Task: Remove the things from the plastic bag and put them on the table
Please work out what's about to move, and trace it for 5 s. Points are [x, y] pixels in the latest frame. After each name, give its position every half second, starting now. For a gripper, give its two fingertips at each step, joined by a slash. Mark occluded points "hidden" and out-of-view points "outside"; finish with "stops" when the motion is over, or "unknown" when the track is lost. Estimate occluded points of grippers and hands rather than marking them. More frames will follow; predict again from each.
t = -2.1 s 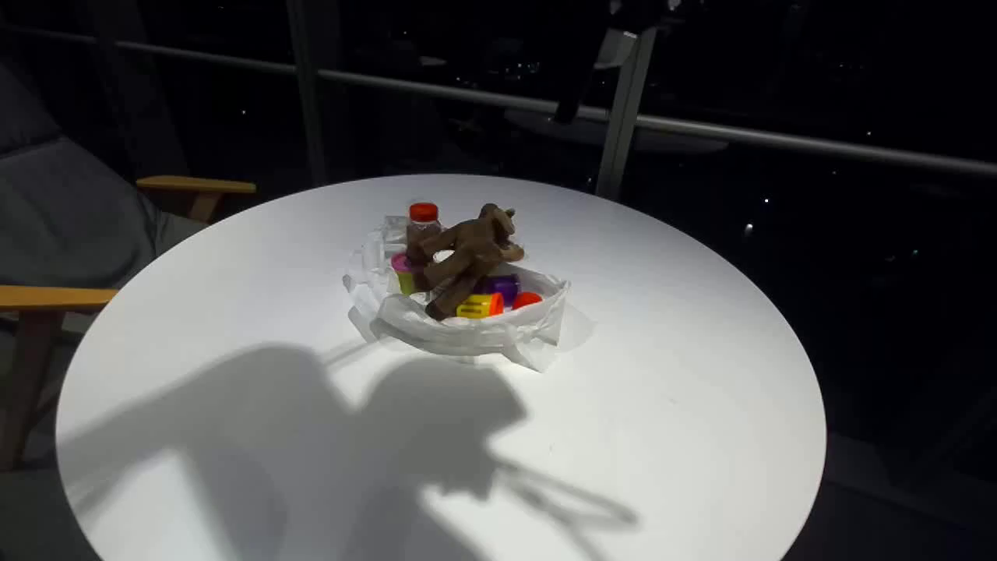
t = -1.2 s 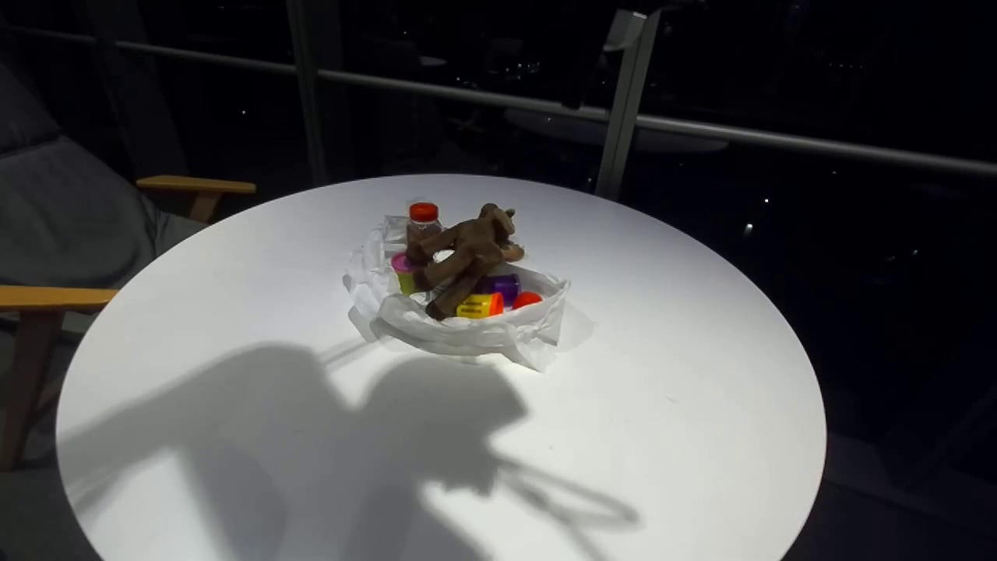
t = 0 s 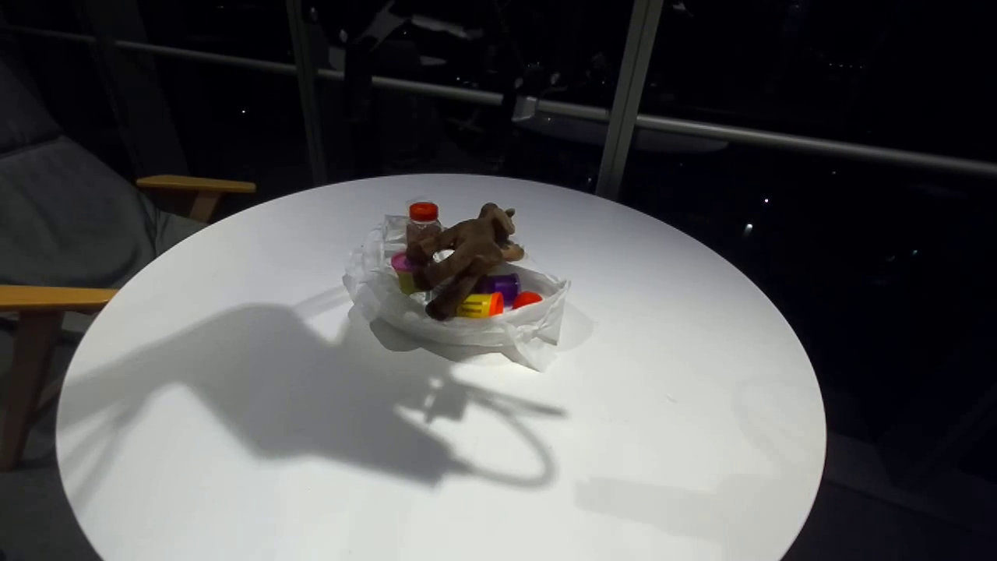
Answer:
brown plush moose: [466, 257] [466, 257] [466, 257] [466, 257] [469, 259] [474, 259] [482, 235] [426, 162] [299, 181] [211, 251] [231, 287]
gripper: [502, 159]/[368, 124] [453, 175]/[371, 172] [489, 205]/[422, 210] [508, 225]/[447, 229] [505, 240]/[465, 241] [485, 239]/[480, 239] [495, 222]/[489, 222] [458, 127]/[451, 127] [284, 107]/[276, 106] [187, 221]/[178, 220] [243, 211]/[203, 210]

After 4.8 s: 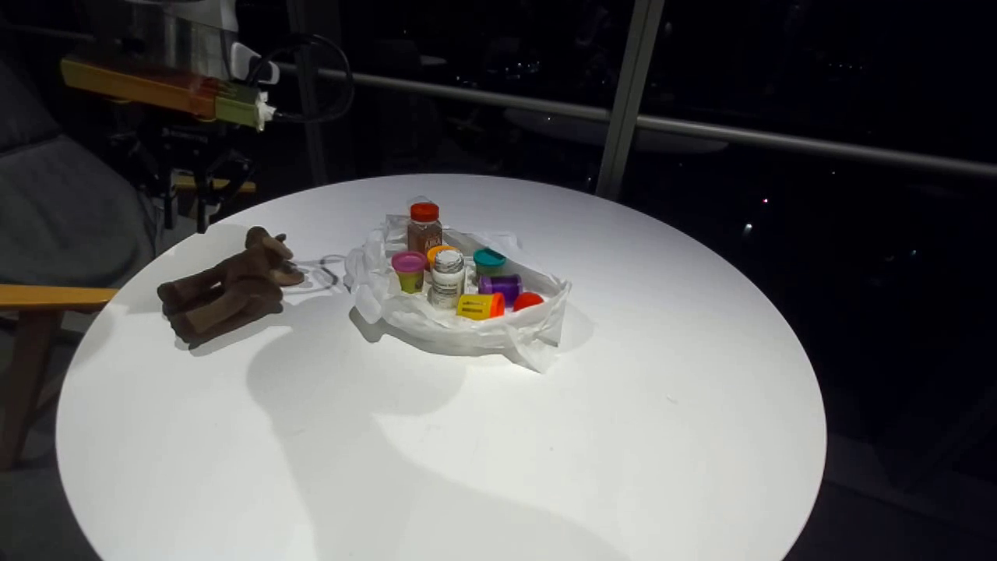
spice jar with red lid: [424, 235] [424, 235] [424, 235] [424, 235] [424, 235] [424, 235] [429, 234] [435, 225] [396, 179] [307, 202] [288, 260]
gripper: [198, 229]/[179, 227] [329, 188]/[266, 193] [382, 216]/[316, 222] [409, 206]/[352, 213] [437, 197]/[385, 204] [444, 211]/[400, 216] [439, 213]/[417, 214] [448, 209]/[425, 209] [418, 155]/[392, 154] [327, 171]/[293, 166] [309, 240]/[273, 238]

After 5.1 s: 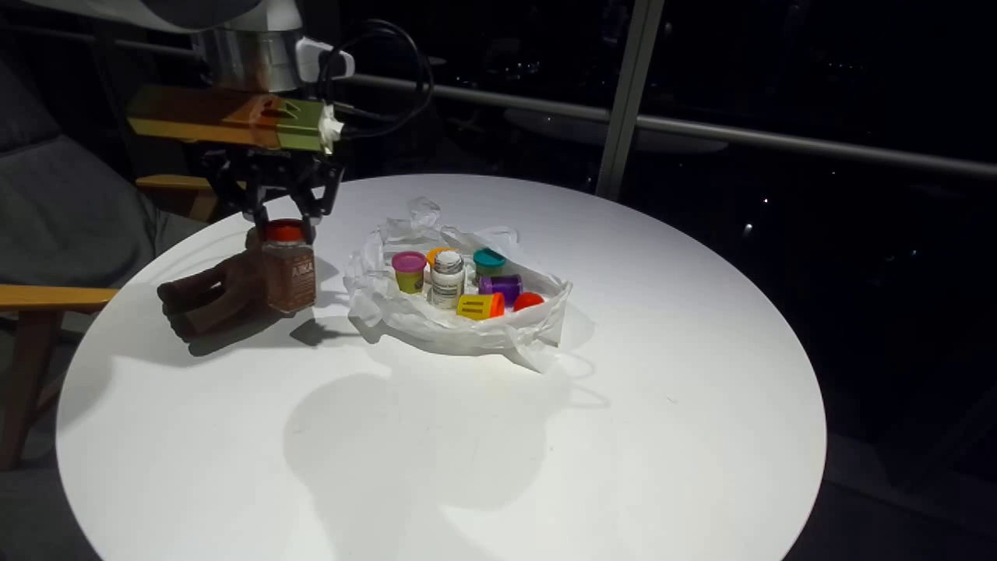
spice jar with red lid: [287, 268] [281, 278] [275, 287] [271, 297] stops
gripper: [306, 239]/[271, 237] [294, 227]/[259, 228] [286, 250]/[251, 254] [282, 269]/[244, 274] [347, 228]/[274, 233] [383, 237]/[319, 233] [363, 257]/[317, 239] [398, 256]/[362, 233] [400, 269]/[369, 245] [405, 272]/[378, 248] [406, 268]/[380, 245]

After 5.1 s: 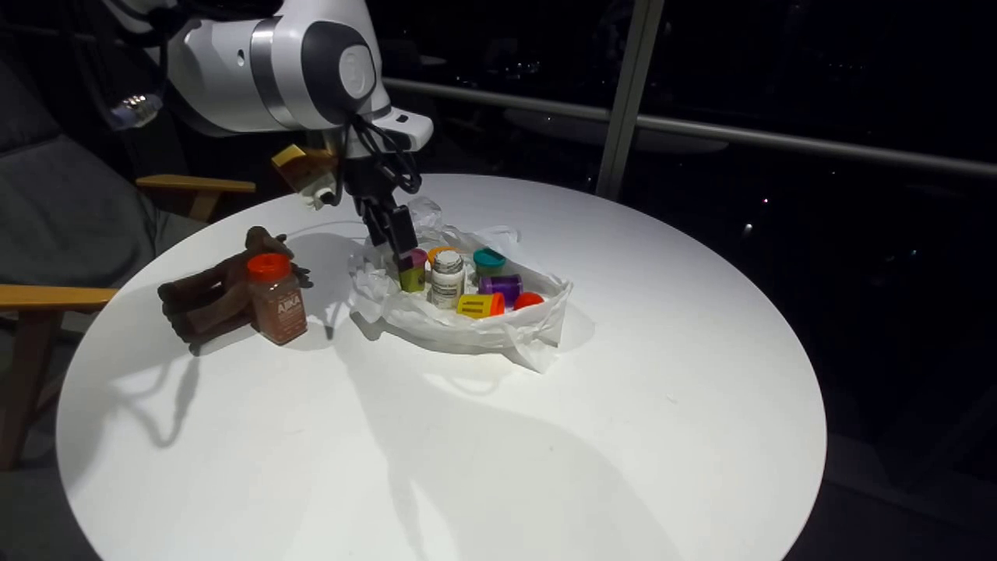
yellow tub with pink lid: [411, 270] [411, 271] [410, 273] [408, 255] [404, 222] [397, 206] [373, 256] [348, 305] [331, 341] stops
gripper: [406, 268]/[380, 245] [406, 269]/[380, 246] [416, 279]/[392, 256] [413, 278]/[402, 265] [428, 238]/[415, 227] [394, 201]/[376, 194] [340, 270]/[321, 260] [333, 333]/[316, 317] [363, 325]/[334, 296] [400, 243]/[380, 211] [430, 242]/[416, 220]

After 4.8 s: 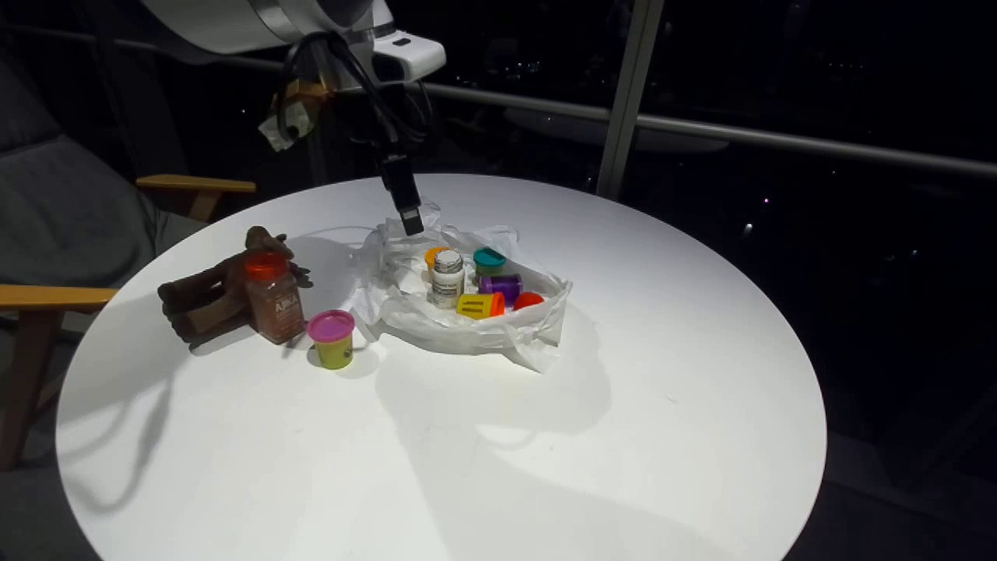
white pill bottle: [447, 279] [447, 279] [446, 280] [447, 279] [449, 277] [435, 241] [399, 282] [382, 354] stops
gripper: [416, 232]/[403, 204] [439, 255]/[425, 234] [460, 270]/[446, 248] [457, 274]/[451, 258] [459, 265]/[455, 253] [456, 216]/[451, 204] [391, 260]/[385, 246] [389, 328]/[380, 312] [406, 338]/[389, 310] [435, 237]/[408, 207] [420, 234]/[391, 209]

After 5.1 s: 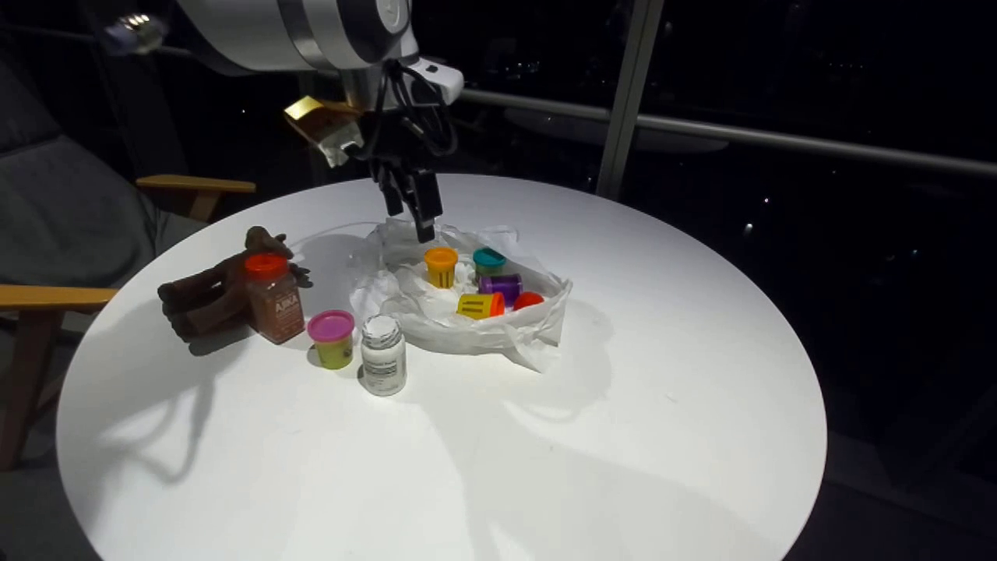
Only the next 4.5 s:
white pill bottle: [383, 355] [383, 355] [383, 355] [383, 355] [383, 355] [383, 355] [383, 355] [383, 363] [383, 386] [383, 410]
yellow tub with orange lid: [441, 266] [441, 266] [440, 266] [438, 265] [442, 254] [448, 221] [415, 234] [392, 280] [417, 288] [443, 296]
gripper: [427, 239]/[397, 215] [453, 252]/[422, 231] [457, 264]/[427, 242] [447, 267]/[424, 252] [447, 261]/[431, 251] [466, 214]/[449, 203] [417, 232]/[404, 214] [361, 319]/[361, 287] [369, 349]/[375, 311] [406, 321]/[408, 289]

